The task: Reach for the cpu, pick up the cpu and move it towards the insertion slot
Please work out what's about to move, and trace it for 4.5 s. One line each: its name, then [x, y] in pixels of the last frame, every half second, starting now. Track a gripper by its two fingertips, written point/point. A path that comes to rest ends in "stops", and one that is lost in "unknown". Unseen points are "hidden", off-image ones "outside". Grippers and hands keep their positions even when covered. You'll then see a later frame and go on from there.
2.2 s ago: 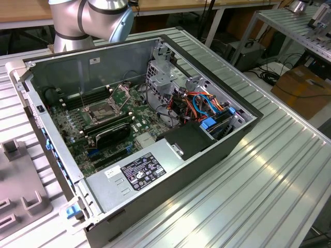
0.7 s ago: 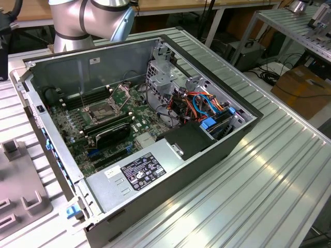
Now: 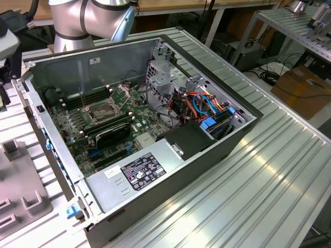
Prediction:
silver CPU chip: [0, 103] [0, 102] [2, 100] [5, 99] [9, 98] [16, 96] [25, 94] [29, 93] [31, 93] [33, 92]
black two-finger gripper: [0, 113]/[8, 104] [0, 112]/[13, 102] [0, 110]/[18, 101] [0, 108]/[25, 99] [0, 107]/[29, 98] [3, 105]/[36, 96] [7, 103]/[44, 95] [11, 102]/[48, 93] [14, 101]/[50, 93] [16, 100]/[52, 92]

